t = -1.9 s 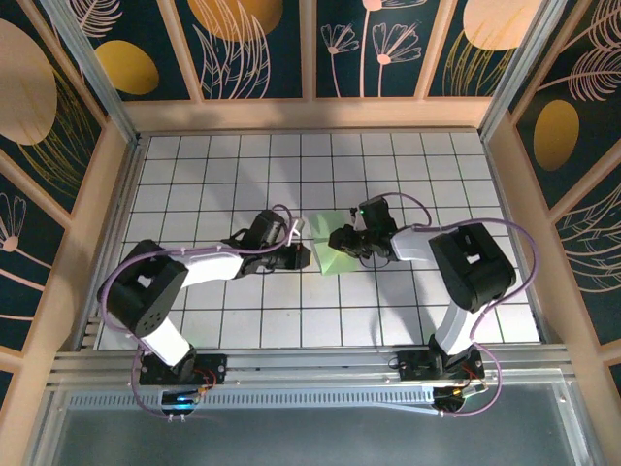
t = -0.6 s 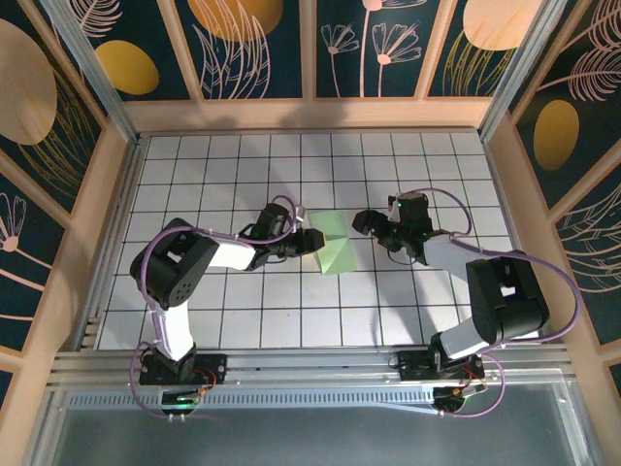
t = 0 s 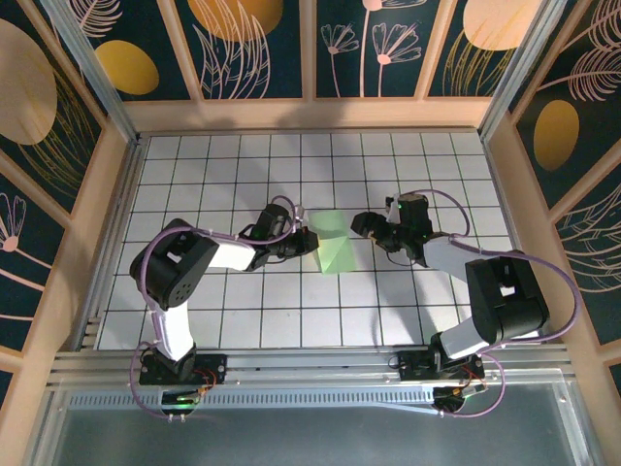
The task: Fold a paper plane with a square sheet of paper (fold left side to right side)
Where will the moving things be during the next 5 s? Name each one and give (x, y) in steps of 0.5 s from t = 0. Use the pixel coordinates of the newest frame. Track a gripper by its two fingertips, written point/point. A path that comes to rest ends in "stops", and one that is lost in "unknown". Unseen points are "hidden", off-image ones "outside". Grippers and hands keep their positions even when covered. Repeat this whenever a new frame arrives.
light green paper: (332, 241) (328, 239) (326, 239) (325, 240) (326, 236) (335, 193) (338, 179) (339, 176) (341, 181) (341, 187) (311, 191)
robot's left gripper: (319, 242)/(319, 242) (312, 238)/(312, 238) (310, 238)/(310, 238) (306, 245)/(309, 243) (292, 235)/(303, 229) (273, 205)/(291, 197) (308, 204)/(314, 195) (328, 201)/(330, 191) (329, 197)/(330, 193) (328, 202)/(328, 202) (305, 203)/(305, 203)
robot's right gripper: (352, 225)/(369, 235) (332, 230)/(348, 238) (319, 224)/(332, 232) (321, 227)/(329, 232) (326, 229)/(326, 229) (341, 190)/(341, 190) (353, 164)/(353, 164) (348, 165)/(348, 165) (347, 170)/(347, 171) (350, 173)/(358, 181) (387, 191)/(420, 203)

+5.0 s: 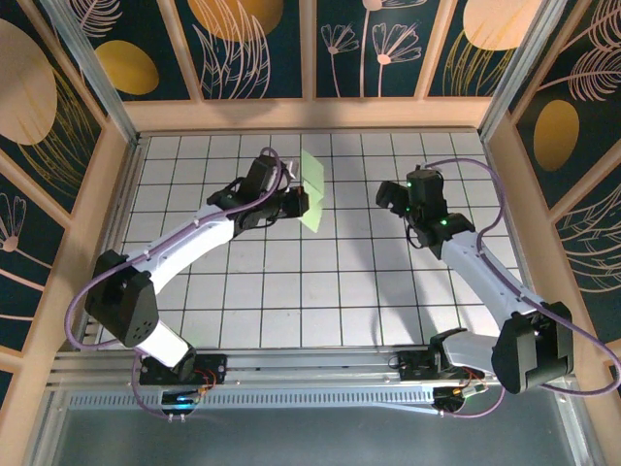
light green paper: (311, 191) (283, 236) (295, 239) (305, 241) stops
robot's left gripper: (306, 202)/(306, 202) (280, 235)/(280, 236) (301, 248)/(303, 249) (319, 249)/(337, 250) (270, 219)/(289, 212) (244, 242)/(262, 229) (248, 247)/(266, 235) (262, 244)/(273, 236) (285, 246)/(296, 240) stops
robot's right gripper: (387, 191)/(419, 202) (397, 202)/(430, 214) (393, 207)/(426, 218) (386, 208)/(417, 219) (357, 218)/(376, 226) (328, 236)/(328, 236) (317, 239)/(317, 239) stops

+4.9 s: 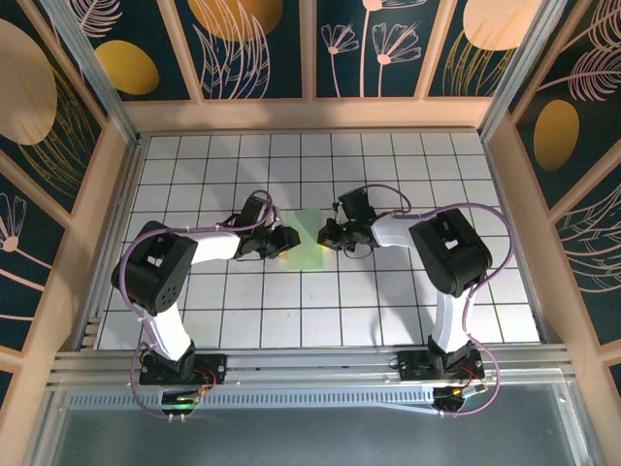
robot's left gripper: (289, 247)/(298, 242) (294, 245)/(294, 245) (296, 244)/(296, 244) (297, 245)/(297, 245) (297, 245)/(297, 245) (279, 230)/(286, 224) (297, 220)/(299, 218) (310, 237)/(310, 237) stops
robot's right gripper: (319, 242)/(320, 242) (318, 237)/(326, 240) (317, 251)/(340, 244) (303, 279)/(324, 261) (300, 265)/(310, 255) (308, 260)/(308, 260) (307, 267)/(307, 267) (308, 270)/(309, 270) (315, 267)/(315, 267) (322, 264)/(323, 264) (322, 260)/(322, 260)

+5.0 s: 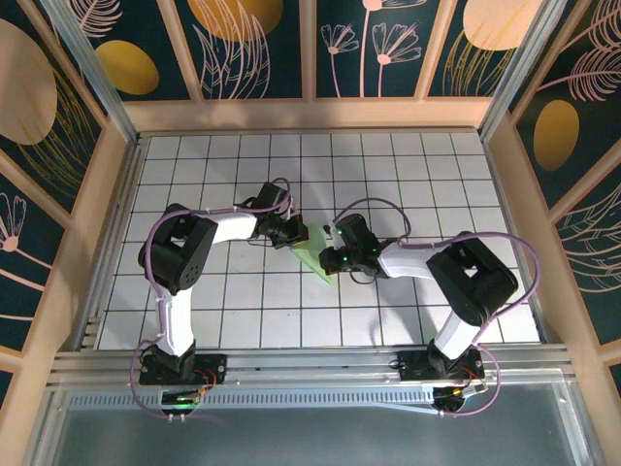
robot's left gripper: (306, 239)/(307, 239) (307, 239)/(307, 239) (306, 227)/(311, 225) (298, 241)/(300, 240) (305, 253)/(307, 253) (307, 257)/(309, 256) stops
robot's right gripper: (322, 260)/(322, 260) (321, 263)/(322, 263) (320, 262)/(320, 262) (318, 263)/(321, 262) (318, 263)/(321, 262) (319, 263)/(320, 262) (318, 262)/(321, 262) (324, 250)/(335, 249) (320, 268)/(320, 268) (318, 275)/(318, 275) (319, 278)/(319, 278)

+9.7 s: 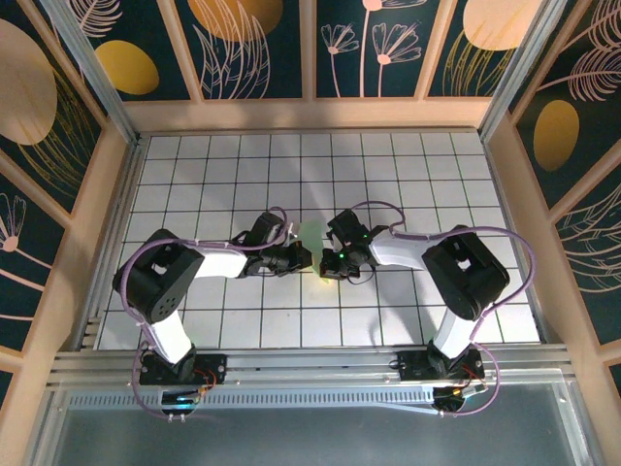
robot's left gripper: (313, 263)/(313, 263) (312, 266)/(312, 266) (311, 265)/(311, 265) (293, 251)/(293, 250) (273, 247)/(273, 247) (304, 252)/(304, 252) stops
robot's right gripper: (324, 277)/(324, 277) (324, 277)/(324, 277) (324, 277)/(324, 277) (324, 277)/(324, 277) (324, 277)/(324, 277) (324, 277)/(324, 277) (324, 276)/(324, 276) (319, 272)/(319, 272) (312, 265)/(312, 265) (312, 268)/(312, 268) (313, 272)/(314, 272)

